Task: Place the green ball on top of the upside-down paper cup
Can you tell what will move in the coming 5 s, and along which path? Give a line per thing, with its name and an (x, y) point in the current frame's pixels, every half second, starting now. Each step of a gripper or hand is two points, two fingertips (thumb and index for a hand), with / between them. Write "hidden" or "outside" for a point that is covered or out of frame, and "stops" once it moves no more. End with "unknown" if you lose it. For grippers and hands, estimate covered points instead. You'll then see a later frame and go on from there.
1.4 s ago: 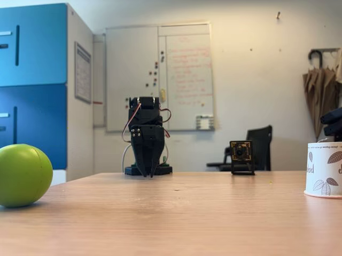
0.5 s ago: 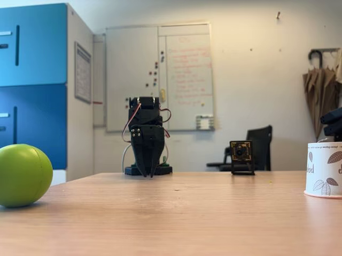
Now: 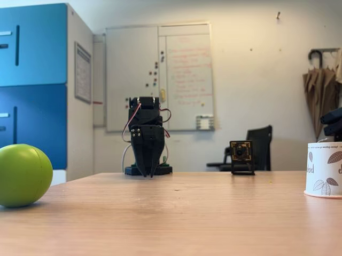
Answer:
human hand: outside outside outside (341, 104)/(338, 115) (341, 73)/(341, 83) (341, 62)/(341, 76) outside outside outside outside outside
gripper: (149, 176)/(149, 176) (149, 176)/(149, 176) (149, 176)/(149, 176) (149, 177)/(149, 177) (148, 143)/(147, 143) (120, 89)/(119, 89) (87, 98)/(68, 99) (77, 122)/(28, 123) (58, 139)/outside (41, 176)/outside (38, 193)/outside

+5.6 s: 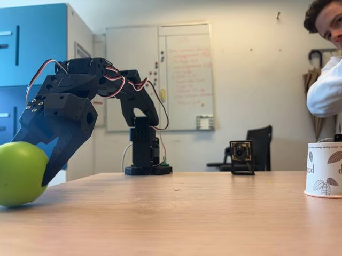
green ball: (16, 174) (26, 85) hidden (263, 16) (308, 64) (320, 87) (325, 105) (328, 120) (326, 120) stops
gripper: (38, 189)/(3, 189) (38, 83)/(1, 83) outside (278, 28)/(257, 21) (323, 81)/(310, 76) (338, 101)/(328, 98) (340, 129)/(329, 128) (337, 133)/(325, 132) (334, 135)/(317, 134) (327, 110)/(309, 106) (239, 71)/(211, 66)

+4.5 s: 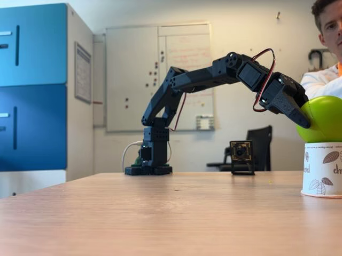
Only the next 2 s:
human hand: outside outside outside (338, 94)/(330, 105) (328, 98)/(321, 109)
gripper: (327, 110)/(309, 106) (239, 71)/(211, 66) (147, 132)/(147, 132) (147, 175)/(147, 175) (146, 176)/(146, 176)

